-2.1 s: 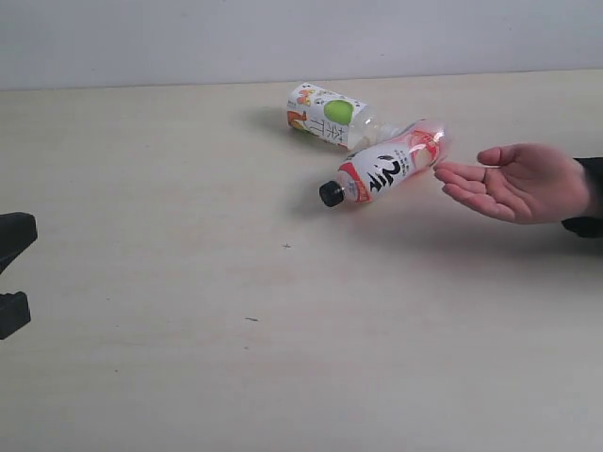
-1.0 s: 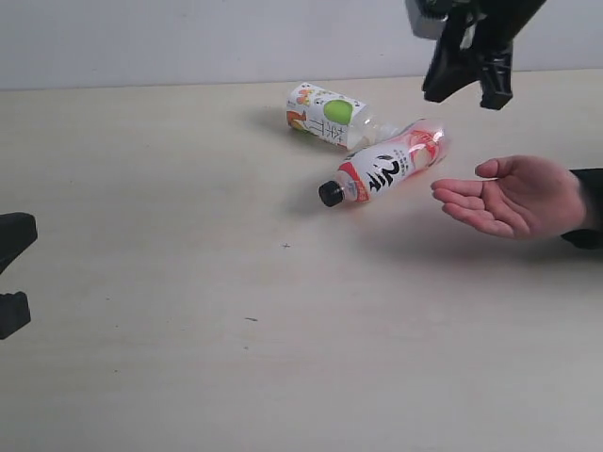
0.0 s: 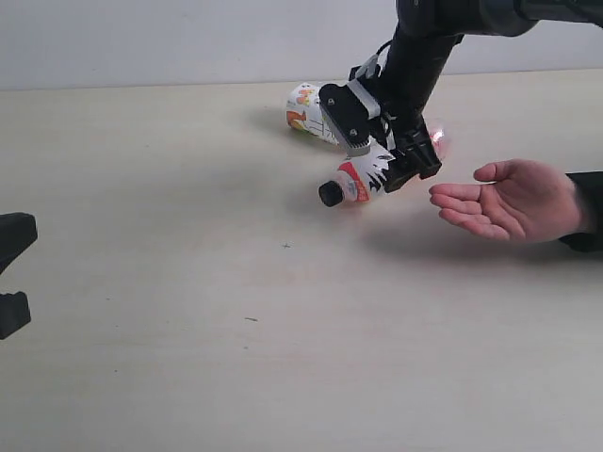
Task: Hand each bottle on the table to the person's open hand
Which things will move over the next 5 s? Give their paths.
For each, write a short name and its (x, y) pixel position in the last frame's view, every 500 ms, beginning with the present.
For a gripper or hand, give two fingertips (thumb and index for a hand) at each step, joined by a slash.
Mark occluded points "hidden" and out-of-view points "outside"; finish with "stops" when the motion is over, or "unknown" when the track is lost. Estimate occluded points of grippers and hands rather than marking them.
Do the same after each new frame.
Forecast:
pink peach drink bottle with black cap: (388, 162) (387, 162) (390, 158) (407, 136) (425, 114) (452, 103) (495, 109) (537, 115) (538, 202) (535, 192) (531, 195)
person's hand: (475, 174)/(431, 189) (473, 173)/(426, 190) (471, 173)/(422, 192) (471, 176)/(423, 194) (470, 179)/(424, 197) (471, 180)/(425, 197) (472, 176)/(427, 194) (473, 173)/(429, 191) (482, 177)/(437, 194) (488, 171)/(449, 184) (487, 174)/(445, 189)
robot's right gripper: (390, 190)/(357, 142) (389, 206)/(356, 159) (383, 202)/(358, 165) (414, 202)/(384, 169) (407, 182)/(383, 141) (409, 117)/(411, 65) (407, 59)/(458, 18) (459, 102)/(527, 82) (474, 190)/(540, 176) (475, 172)/(541, 163) (466, 183)/(529, 174)

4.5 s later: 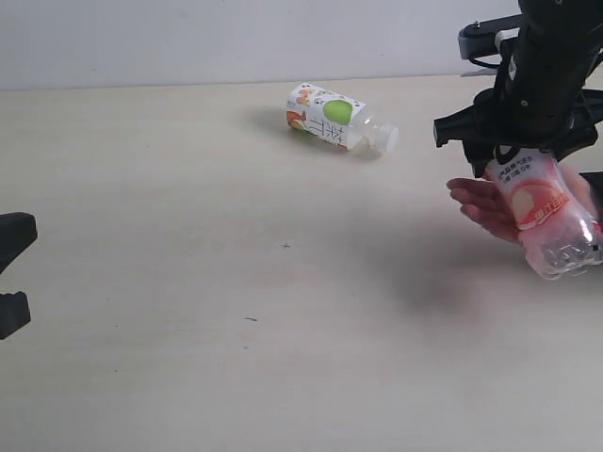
person's hand: (488, 171)/(449, 184) (487, 174)/(445, 189) (486, 176)/(441, 194) (489, 175)/(443, 192) (490, 173)/(447, 189) (484, 174)/(453, 186) outside outside outside (480, 125)/(445, 133) (460, 162)/(420, 174)
robot's right gripper: (475, 172)/(541, 163) (466, 183)/(529, 174) (465, 181)/(533, 170) (463, 180)/(545, 165) (461, 142)/(546, 128) (471, 51)/(570, 39) (446, 5)/(545, 10) (435, 6)/(530, 3) outside outside (314, 26)/(374, 8)

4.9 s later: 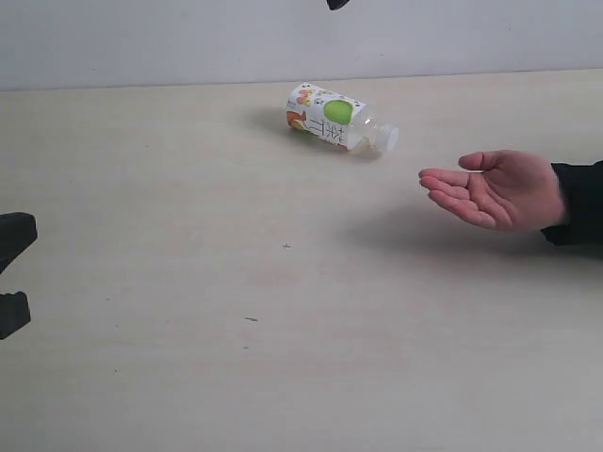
clear bottle with green fruit label: (339, 119) (339, 119) (339, 119) (339, 119) (339, 119) (339, 119) (340, 119) (350, 109) (388, 52) (446, 5) (516, 46)
person's hand: (460, 162)/(420, 173) (459, 164)/(418, 177) (458, 167)/(415, 181) (457, 169)/(413, 184) (458, 162)/(415, 172) (458, 162)/(417, 169) (457, 169)/(416, 176) (455, 172)/(414, 179) (456, 168)/(413, 177) (457, 166)/(414, 176) (462, 167)/(419, 180)
robot's right gripper: (326, 5)/outside (312, 92)/(346, 56) (324, 113)/(353, 75) (324, 107)/(354, 73) (323, 122)/(352, 89) (324, 136)/(352, 103) (328, 132)/(349, 108) (326, 128)/(352, 108) (340, 47)/(379, 36) outside (502, 23)/(569, 4)

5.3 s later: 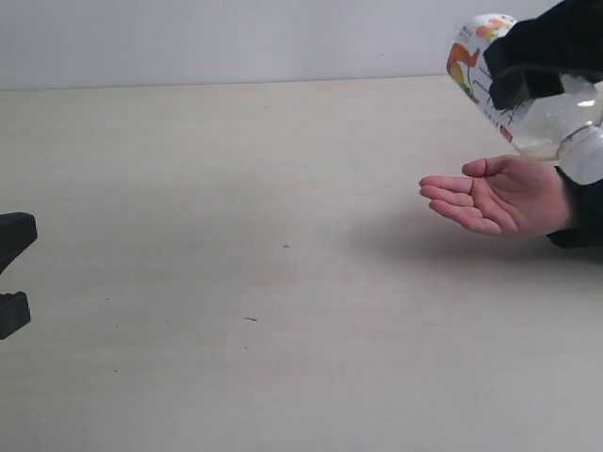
clear bottle with green fruit label: (525, 95) (506, 150) (505, 172) (504, 182) (502, 181) (515, 177) (528, 173) hidden hidden hidden hidden
person's hand: (463, 169)/(420, 182) (462, 176)/(423, 187) (464, 176)/(428, 187) (467, 171)/(436, 182) (471, 168)/(444, 175) (485, 164)/(453, 172) (499, 160)/(462, 169) outside outside outside outside
robot's right gripper: (494, 101)/(558, 85) (472, 153)/(532, 144) (488, 175)/(548, 165) (472, 188)/(529, 179) (464, 188)/(534, 179) (475, 128)/(563, 122) outside outside outside outside outside

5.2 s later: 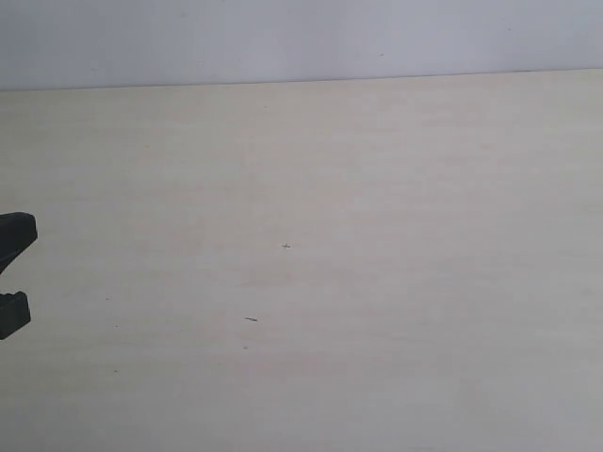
robot's left gripper: (35, 224)/(35, 224) (23, 217)/(24, 217) outside outside outside outside outside stops

